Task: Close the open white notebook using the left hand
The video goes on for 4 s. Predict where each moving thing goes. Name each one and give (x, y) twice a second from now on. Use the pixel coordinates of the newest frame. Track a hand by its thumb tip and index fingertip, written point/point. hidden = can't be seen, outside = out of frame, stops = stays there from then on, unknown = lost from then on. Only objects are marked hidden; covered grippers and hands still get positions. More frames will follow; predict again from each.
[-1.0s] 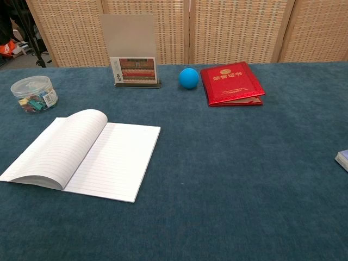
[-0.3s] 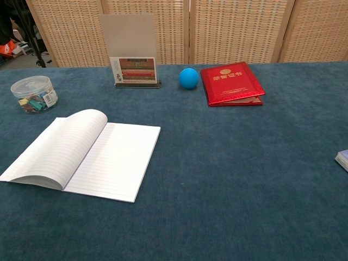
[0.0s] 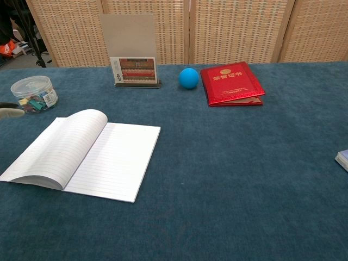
white notebook with yellow spine: (87, 155) (87, 155) (87, 155) (87, 153) (88, 146) (92, 138) (108, 139) (123, 152) (125, 154)
left robot hand: (0, 167)/(24, 113) (27, 183)/(51, 126) (36, 191)/(57, 135) (40, 182)/(57, 130) (37, 164)/(61, 120) (48, 157)/(84, 128) (71, 162)/(114, 150) (90, 134)/(133, 96) outside

